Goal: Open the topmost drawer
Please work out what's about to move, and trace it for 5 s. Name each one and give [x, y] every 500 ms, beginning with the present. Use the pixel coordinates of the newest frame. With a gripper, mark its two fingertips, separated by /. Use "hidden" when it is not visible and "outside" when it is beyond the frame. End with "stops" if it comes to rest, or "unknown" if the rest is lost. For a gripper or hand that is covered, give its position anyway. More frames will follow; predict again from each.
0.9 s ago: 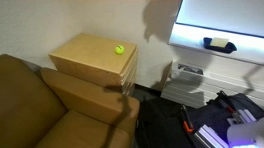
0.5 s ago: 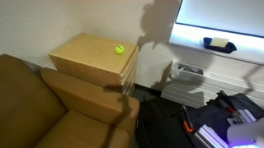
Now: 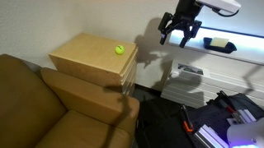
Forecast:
gripper: [180, 46]/[163, 44] [177, 51]/[160, 48] [159, 64]/[144, 61] [148, 65]/[134, 61] [146, 72]/[134, 68] [146, 74]/[134, 70] [142, 71]/[130, 66] [141, 72]/[129, 66] [136, 74]/[124, 69] [135, 77]/[124, 71] [134, 77]/[124, 70]

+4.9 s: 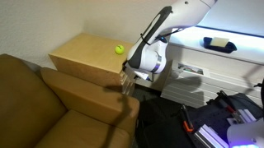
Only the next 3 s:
light wooden drawer: [104, 56] [104, 56] [104, 56] [113, 58] [126, 62] [143, 66] [148, 68]
gripper: [134, 77]/[124, 70] [135, 75]/[125, 68] [136, 74]/[126, 69] [143, 76]/[131, 71] [162, 84]/[150, 78] [189, 95]/[175, 89] [202, 87]/[187, 80]

